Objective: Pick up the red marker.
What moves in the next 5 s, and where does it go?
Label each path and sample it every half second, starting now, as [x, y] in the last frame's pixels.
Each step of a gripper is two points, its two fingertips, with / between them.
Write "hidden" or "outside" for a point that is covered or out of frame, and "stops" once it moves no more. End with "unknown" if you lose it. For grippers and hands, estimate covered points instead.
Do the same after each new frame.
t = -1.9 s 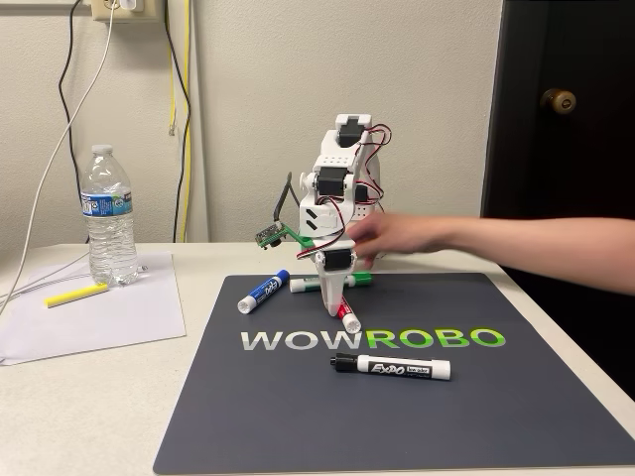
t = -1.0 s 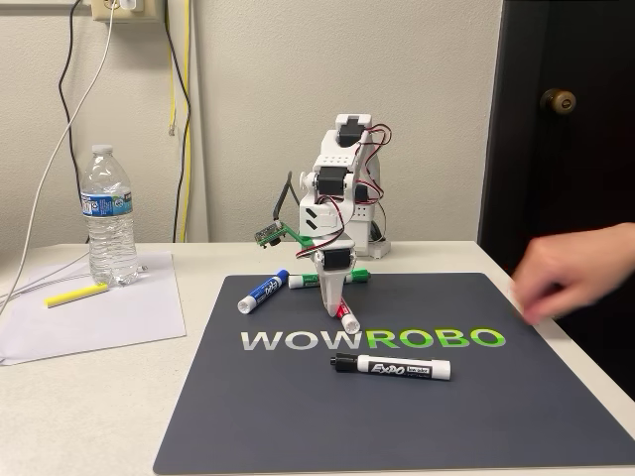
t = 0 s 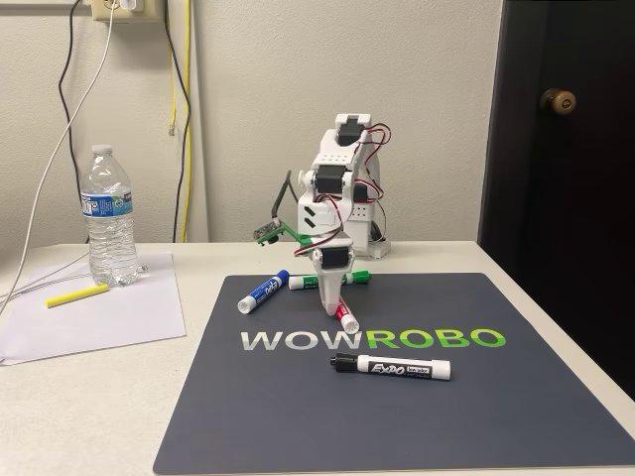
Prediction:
white robot gripper: [330, 314]/[327, 307] [325, 299]/[322, 293] [316, 292]/[320, 286] [309, 296]/[330, 287] [306, 299]/[340, 292] [302, 302]/[349, 298] [304, 307]/[356, 303] [315, 313]/[356, 305] [320, 314]/[356, 306] [327, 314]/[354, 306] [334, 312]/[353, 304]

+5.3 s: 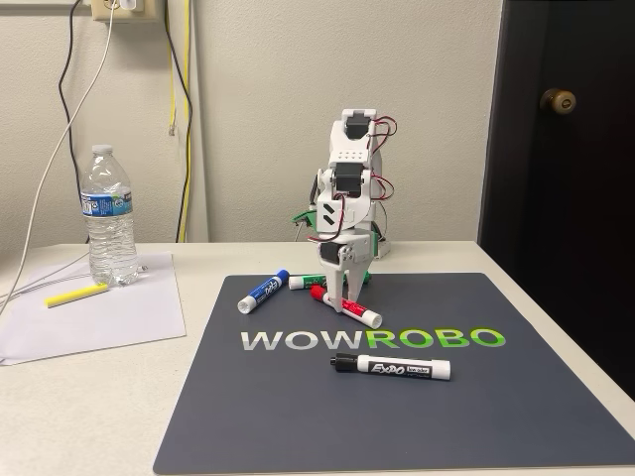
red marker: [345, 306] [344, 292] [344, 277] [354, 331] [359, 340] [362, 342] [362, 342] [362, 342] [361, 342] [360, 337] [360, 328]
white robot gripper: [338, 311]/[352, 303] [338, 295]/[350, 289] [338, 279]/[348, 274] [340, 250]/[346, 255] [352, 246]/[353, 252] [363, 252]/[359, 256] [371, 288]/[364, 288] [380, 319]/[367, 315] [382, 339]/[365, 330] [378, 342]/[364, 332] [377, 334]/[364, 323]

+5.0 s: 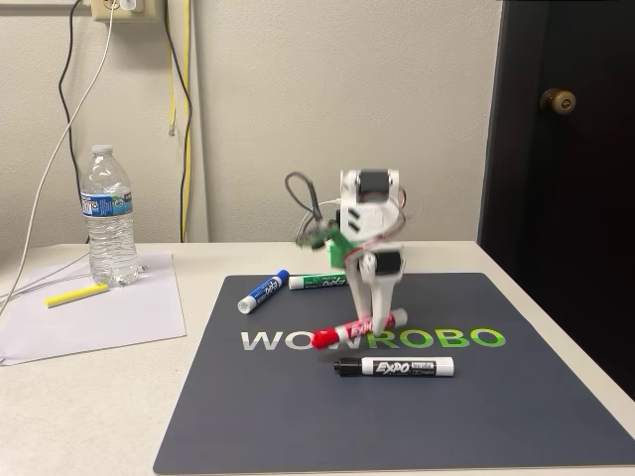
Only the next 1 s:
red marker: [360, 328] [368, 231] [397, 193]
white robot gripper: [377, 334]/[364, 323] [384, 238]/[375, 230] [413, 196]/[403, 190]

